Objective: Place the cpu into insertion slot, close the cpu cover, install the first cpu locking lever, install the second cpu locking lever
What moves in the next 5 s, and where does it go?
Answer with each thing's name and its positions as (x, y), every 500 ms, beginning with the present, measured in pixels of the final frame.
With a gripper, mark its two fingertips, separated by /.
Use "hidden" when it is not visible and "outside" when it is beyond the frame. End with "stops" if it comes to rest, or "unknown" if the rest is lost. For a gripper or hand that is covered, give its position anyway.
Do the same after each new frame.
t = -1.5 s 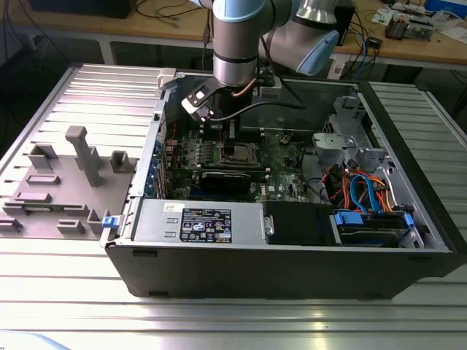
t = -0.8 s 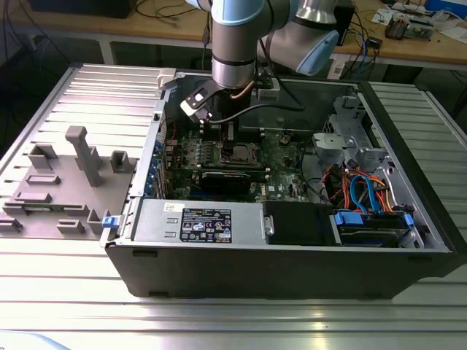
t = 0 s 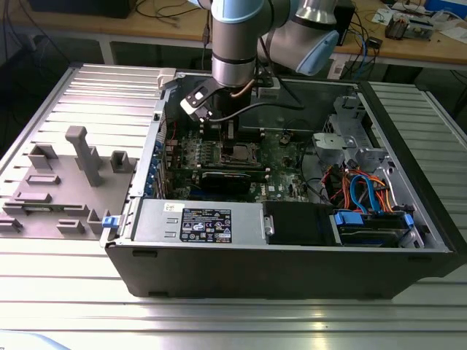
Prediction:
gripper: (218, 152)/(218, 152) (219, 152)/(219, 152) (224, 152)/(224, 152) (228, 152)/(228, 152) (228, 152)/(228, 152) (229, 152)/(229, 152) (229, 152)/(229, 152) (229, 151)/(229, 151) (229, 149)/(229, 149) stops

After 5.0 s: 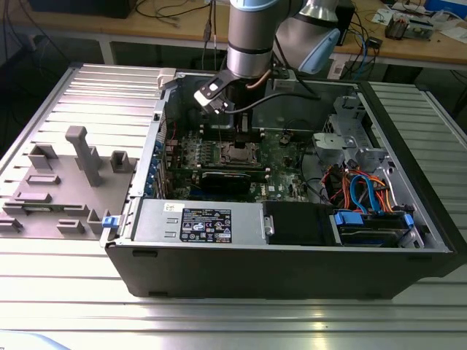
gripper: (229, 147)/(229, 146) (229, 145)/(229, 145) (229, 144)/(229, 144) (230, 142)/(230, 142) (230, 140)/(230, 140) (230, 138)/(230, 138) (230, 136)/(230, 136) stops

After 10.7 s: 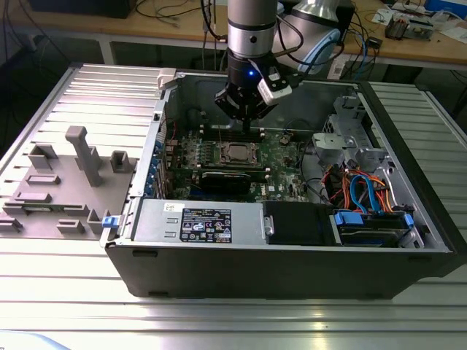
gripper: (235, 132)/(235, 132) (226, 132)/(226, 132) (225, 132)/(225, 132) (224, 132)/(224, 132) (224, 132)/(223, 132) (223, 132)/(223, 132) (223, 132)/(223, 132) (223, 132)/(223, 132) (221, 132)/(220, 132) (219, 131)/(219, 131) (212, 131)/(211, 131)

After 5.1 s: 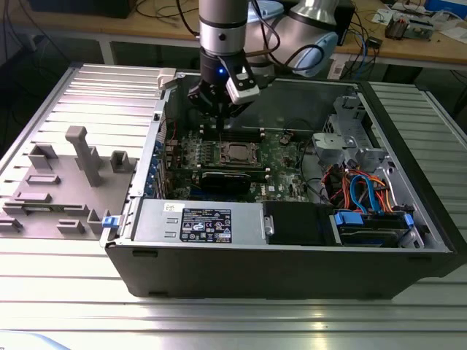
gripper: (210, 131)/(210, 131) (202, 131)/(202, 130) (200, 129)/(200, 129) (200, 128)/(200, 128) (200, 128)/(200, 128) (200, 128)/(200, 128) (201, 126)/(201, 126) (204, 126)/(204, 126) stops

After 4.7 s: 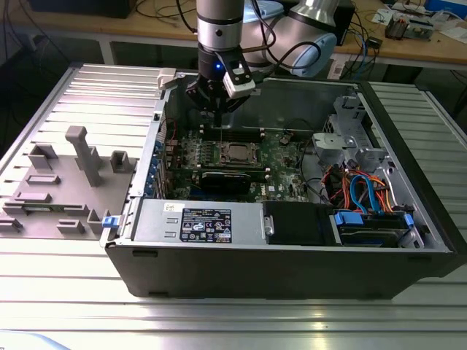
metal cpu locking lever: (222, 130) (222, 130) (223, 130) (223, 130) (226, 131) (234, 136) stops
gripper: (208, 126)/(207, 126) (209, 126)/(208, 126) (210, 126)/(210, 126) (210, 126)/(210, 126) (210, 126)/(210, 126) (212, 126)/(212, 126) (218, 128)/(218, 128) stops

